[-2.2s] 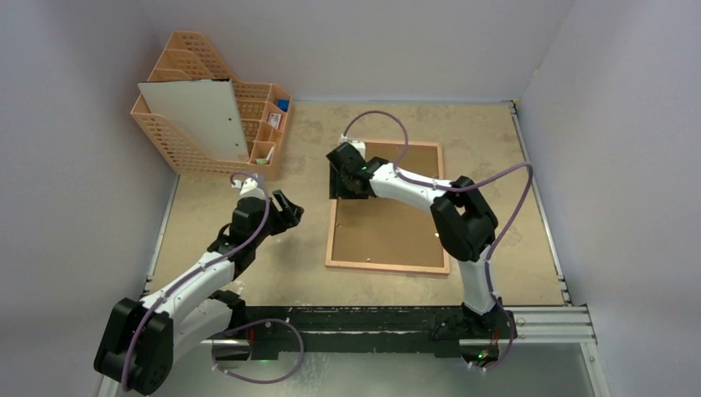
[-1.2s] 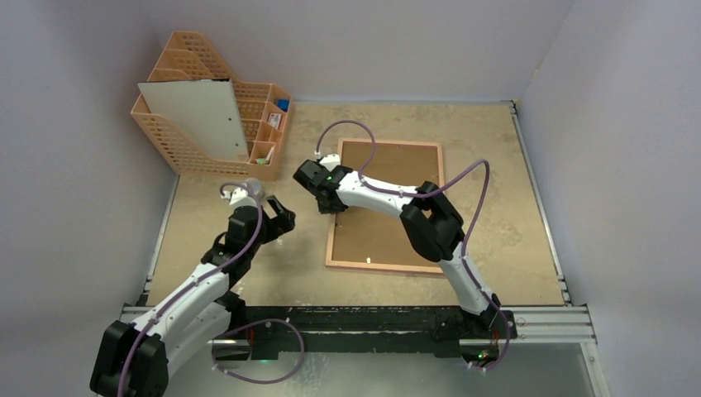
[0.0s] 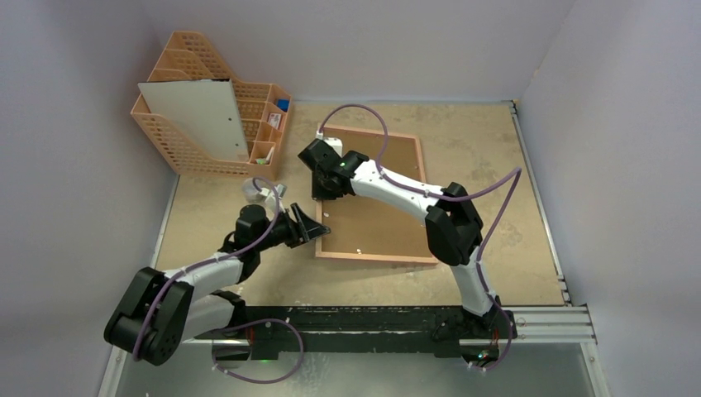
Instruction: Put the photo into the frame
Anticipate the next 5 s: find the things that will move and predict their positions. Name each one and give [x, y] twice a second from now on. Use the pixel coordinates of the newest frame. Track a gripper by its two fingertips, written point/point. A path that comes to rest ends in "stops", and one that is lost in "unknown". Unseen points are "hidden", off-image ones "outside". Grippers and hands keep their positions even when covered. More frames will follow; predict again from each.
pink picture frame with photo: [373, 193] [372, 193] [368, 180] [365, 167] [358, 154] [356, 152] [357, 155] [360, 158] [372, 165] [383, 176] [395, 185]
robot's left gripper: [321, 233]/[329, 229] [325, 235]/[328, 232] [321, 218]/[326, 216] [315, 178]/[323, 178] [309, 151]/[317, 152] [309, 146]/[317, 149] [313, 140]/[320, 144] [325, 149]/[332, 154] [345, 159]/[351, 166] [352, 141]/[355, 150] [352, 155]/[361, 156]
robot's right gripper: [319, 197]/[319, 197] [313, 189]/[327, 188] [342, 136]/[367, 140] [354, 135]/[377, 140] [343, 111]/[369, 118] [339, 103]/[364, 114] [340, 98]/[363, 110] [355, 110]/[374, 120] [365, 122]/[385, 134] [387, 132]/[405, 146] [412, 143]/[431, 157]

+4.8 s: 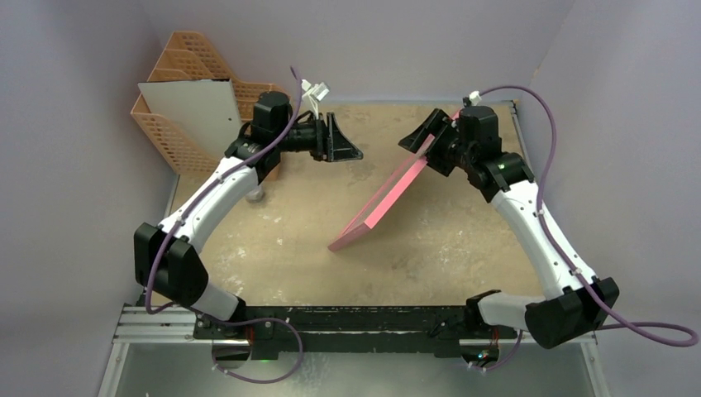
pink picture frame with photo: [392, 185] [401, 183] [391, 187] [377, 192] [374, 197] [375, 203] [373, 202] [368, 200] stops
robot's left gripper: [354, 153]/[362, 154] [336, 156]/[350, 155] [317, 175]/[333, 171] [307, 190]/[323, 186] [300, 207]/[317, 203] [304, 208]/[321, 203] [311, 208]/[324, 205] [310, 204]/[321, 200] [290, 192]/[313, 188] [256, 163]/[285, 158] [201, 171]/[238, 164]
robot's right gripper: [403, 141]/[422, 156] [424, 142]/[442, 153] [408, 155]/[418, 160] [406, 160]/[415, 165] [407, 174]/[419, 183] [421, 172]/[439, 184] [418, 177]/[432, 186] [409, 173]/[419, 180] [425, 153]/[442, 163] [477, 134]/[504, 154] [544, 143]/[574, 169]

